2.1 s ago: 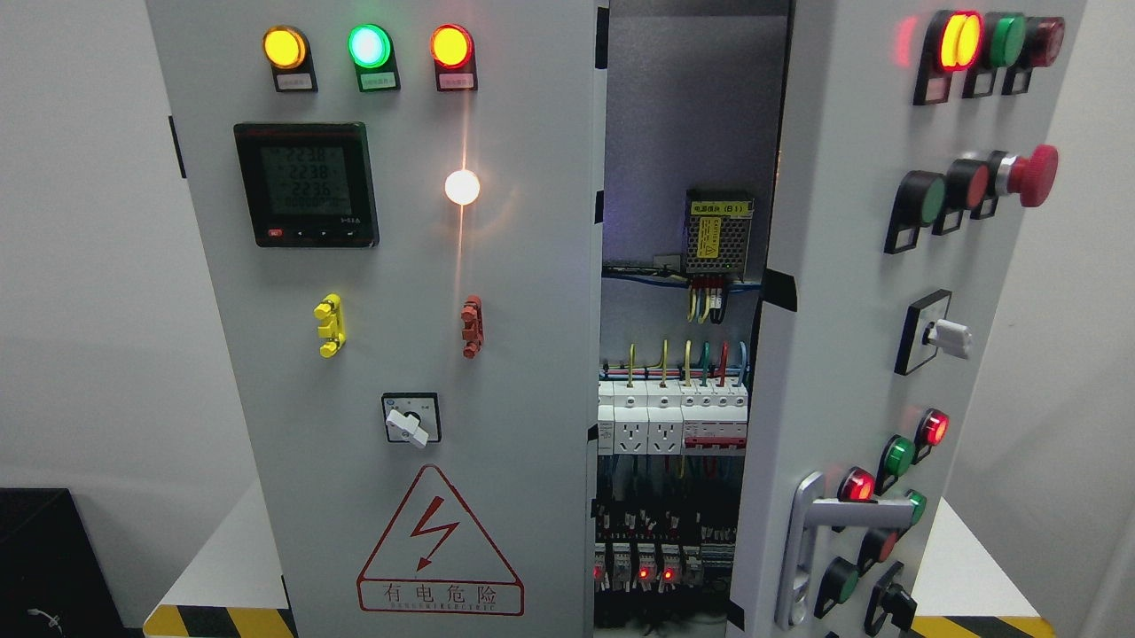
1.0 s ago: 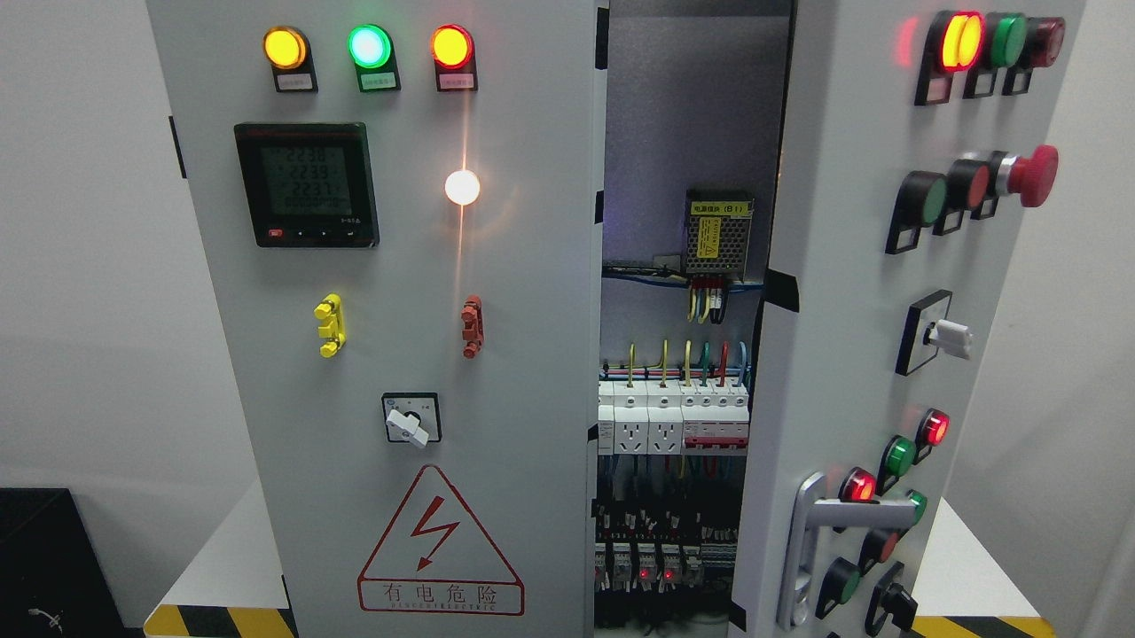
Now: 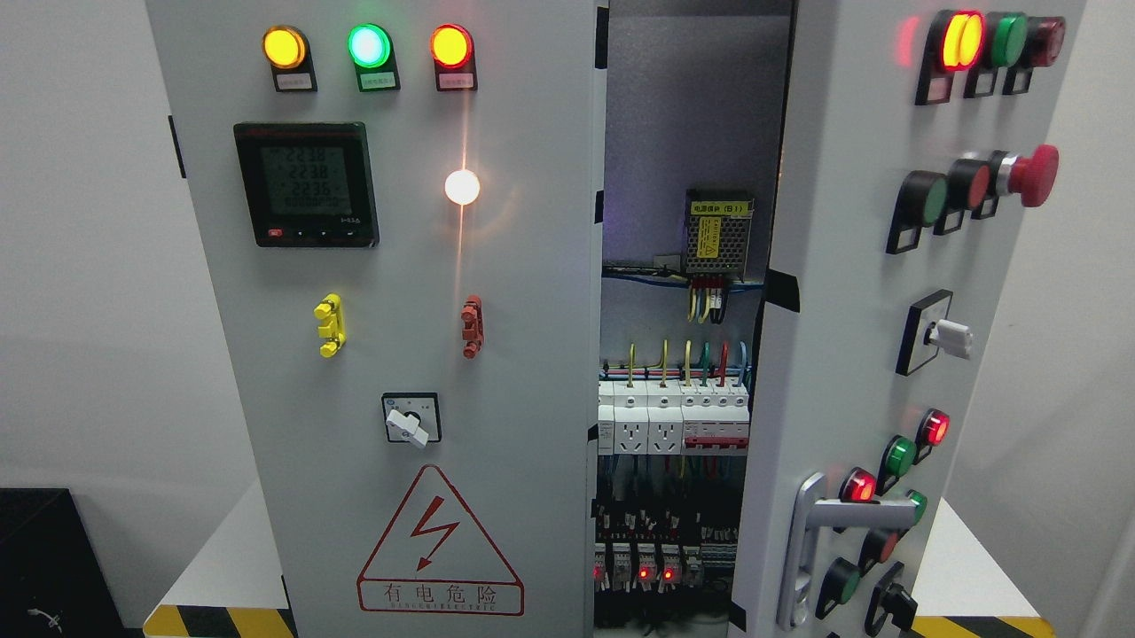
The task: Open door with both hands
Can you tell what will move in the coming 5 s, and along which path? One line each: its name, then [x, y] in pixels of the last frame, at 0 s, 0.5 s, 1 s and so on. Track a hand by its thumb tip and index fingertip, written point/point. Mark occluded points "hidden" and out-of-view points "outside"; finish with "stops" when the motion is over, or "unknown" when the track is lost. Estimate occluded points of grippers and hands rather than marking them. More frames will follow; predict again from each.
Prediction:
grey cabinet door with handle and push buttons: [896, 305] [896, 305] [896, 305] [896, 305] [896, 305] [896, 305] [896, 305] [896, 305] [896, 305] [904, 305] [932, 305]
left robot hand: outside outside outside [346, 633]/[490, 599] [350, 530]/[511, 508] [355, 426]/[534, 417] [401, 305]/[588, 324] [491, 214]/[678, 258] [578, 172]/[754, 238] [645, 159]/[803, 238] [705, 164]/[853, 249]

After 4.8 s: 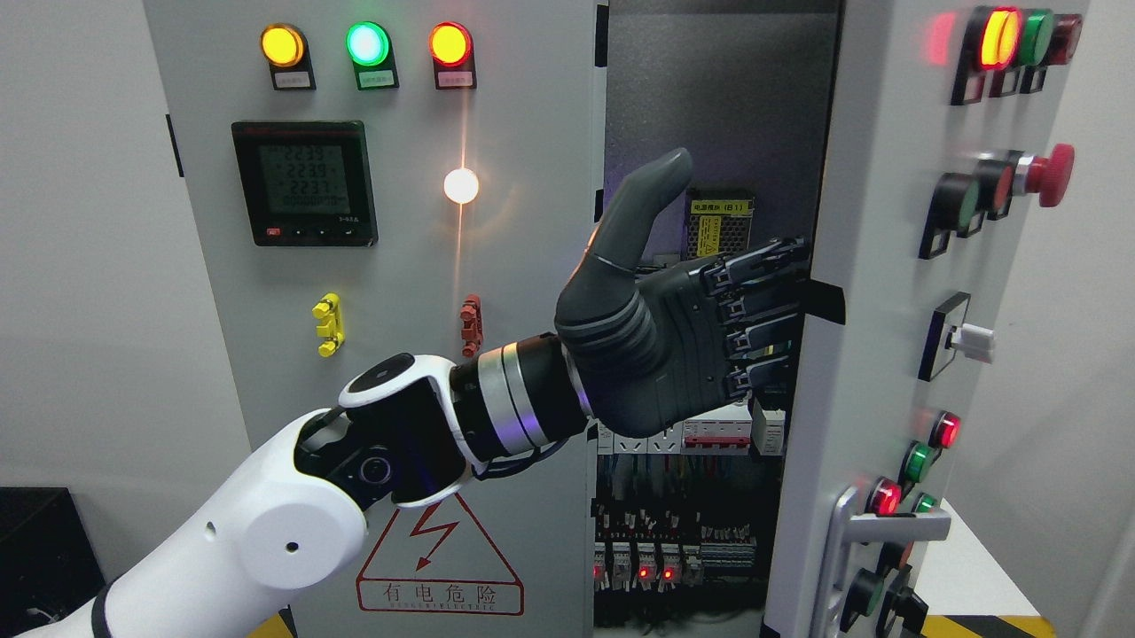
grey cabinet door with handle and push buttons: [919, 305] [954, 305] [1016, 320] [1038, 334] [1044, 342] stops
left robot hand: [683, 156]/[830, 241] [741, 177]/[892, 262] [834, 208]/[1008, 305] [976, 253]/[1099, 355] [1095, 296]/[1133, 405] [1133, 340]/[1133, 443] [1133, 389]/[1133, 472] [1133, 422]/[1133, 485] [1133, 415]/[1133, 480] [1118, 365]/[1133, 451] [999, 384]/[1085, 462]

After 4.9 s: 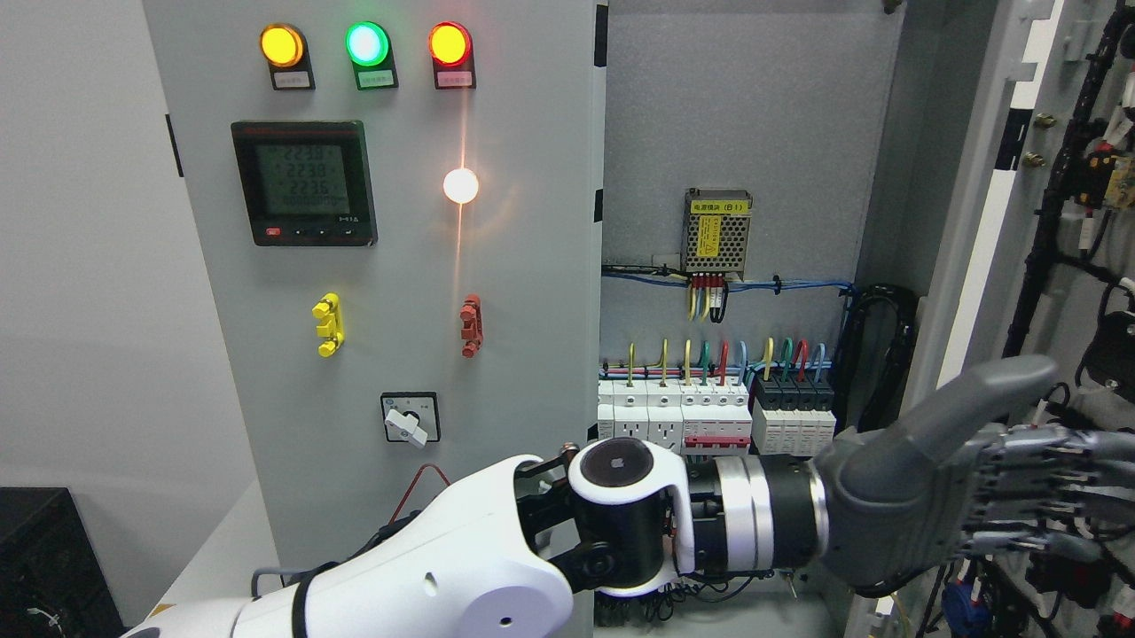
left robot hand: [1050, 365]/[1133, 447] [767, 469]/[866, 533] outside outside outside outside outside outside outside outside outside

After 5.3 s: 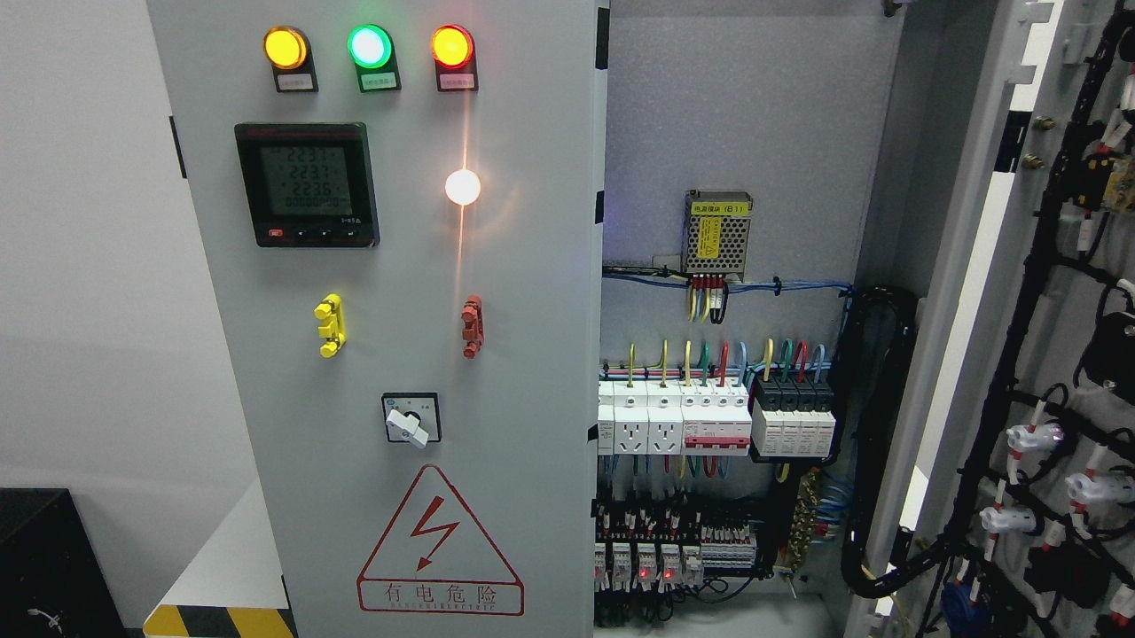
right robot hand: outside outside outside outside outside [766, 636]/[738, 626] [756, 631]/[721, 575] [728, 551]/[687, 492] [704, 471]/[658, 425] [687, 407]/[644, 370] [678, 374]/[639, 347]

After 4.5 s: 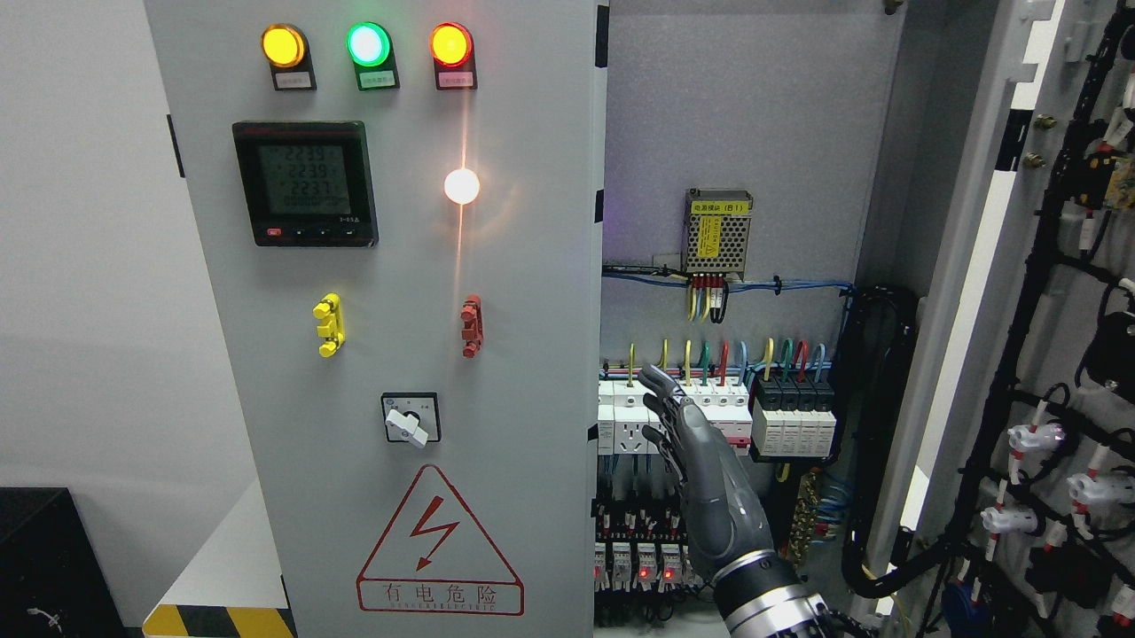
right robot hand: [686, 406]/[644, 369] [678, 373]/[638, 347] [669, 340]/[633, 324] [667, 332]/[621, 322] [666, 325]/[611, 320] [673, 320]/[608, 317] [679, 318]/[606, 317] [678, 320]/[593, 317] [673, 323]/[590, 323] [667, 326]/[587, 329] [661, 328]/[581, 331]

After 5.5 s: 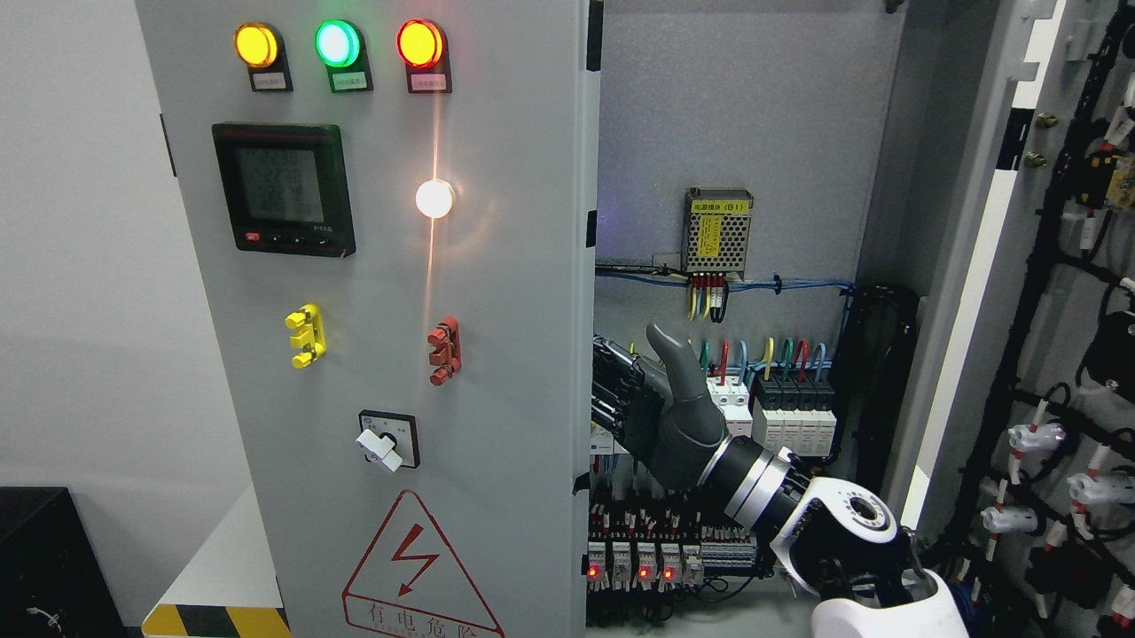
grey cabinet door with meter and warning sign: [395, 307] [395, 307] [386, 307] [376, 307] [362, 307] [345, 308] [328, 308] [304, 308] [270, 308] [223, 308] [181, 308]
right robot hand: [653, 328]/[575, 330] [640, 344]/[571, 351] [622, 382]/[555, 391] [603, 420]/[539, 432] [586, 455]/[516, 469] [570, 487]/[489, 504] [554, 519]/[461, 538] [519, 555]/[426, 570] [480, 581]/[376, 601] [426, 609]/[323, 623] [376, 634]/[284, 636]

